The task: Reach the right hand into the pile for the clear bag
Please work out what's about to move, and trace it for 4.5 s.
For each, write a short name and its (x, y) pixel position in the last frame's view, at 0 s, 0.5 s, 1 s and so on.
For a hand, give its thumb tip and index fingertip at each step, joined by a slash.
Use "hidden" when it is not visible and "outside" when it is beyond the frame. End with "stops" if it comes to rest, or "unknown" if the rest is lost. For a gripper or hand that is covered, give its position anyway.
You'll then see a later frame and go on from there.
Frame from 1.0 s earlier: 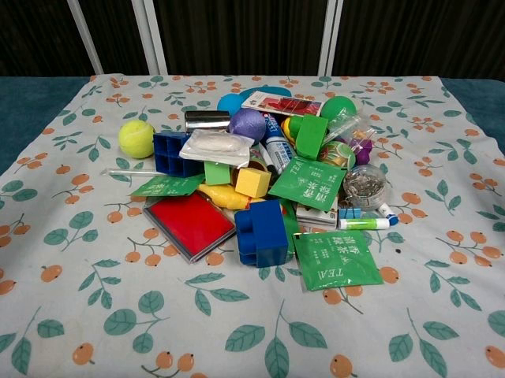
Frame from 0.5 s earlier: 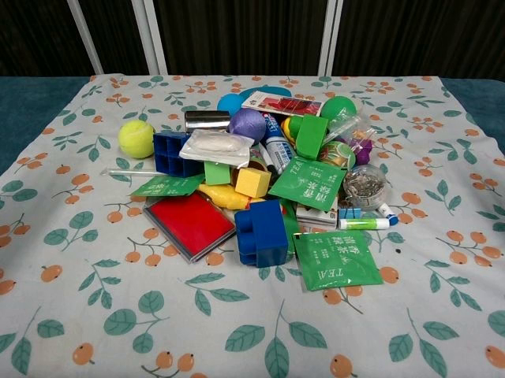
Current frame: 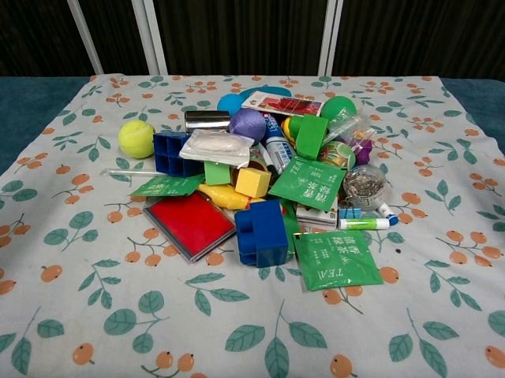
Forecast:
clear round tub of pins: (365, 187) (365, 187) (365, 187) (365, 187) (365, 187) (364, 188) (362, 191) (357, 185) (387, 143) (431, 79)
black five-fingered robot hand: outside outside outside (459, 208)/(428, 132) (415, 201)/(393, 148) (390, 199)/(374, 157) (377, 203)/(366, 164) (366, 197)/(357, 161) (398, 154)/(391, 123) (444, 90)/(439, 55)

